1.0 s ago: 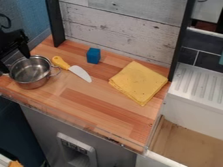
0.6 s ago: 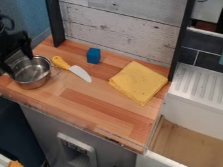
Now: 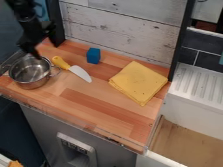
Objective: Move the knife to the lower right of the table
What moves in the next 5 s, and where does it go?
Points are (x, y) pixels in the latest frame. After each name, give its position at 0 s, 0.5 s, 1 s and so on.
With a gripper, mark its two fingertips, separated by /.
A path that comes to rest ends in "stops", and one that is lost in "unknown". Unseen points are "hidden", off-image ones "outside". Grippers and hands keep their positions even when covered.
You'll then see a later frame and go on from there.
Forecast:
toy knife with yellow handle: (72, 69) (72, 69) (72, 69) (73, 69) (73, 69) (75, 71) (77, 74) (79, 77) (89, 86) (101, 96) (113, 106)
steel pot: (30, 72) (30, 72) (30, 72) (28, 73) (26, 75) stops
black robot gripper: (39, 59)/(56, 45) (59, 59)/(76, 47) (61, 62)/(76, 51) (60, 65)/(73, 57) (60, 69)/(69, 63) (62, 71)/(72, 65) (64, 73)/(76, 68) (67, 75)/(80, 70) (76, 83)/(92, 77) (88, 92)/(106, 86) (99, 102)/(121, 95)

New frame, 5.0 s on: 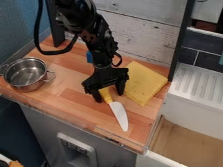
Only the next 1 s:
black robot gripper: (99, 102)/(121, 95) (94, 93)/(117, 86) (88, 84)/(114, 77)

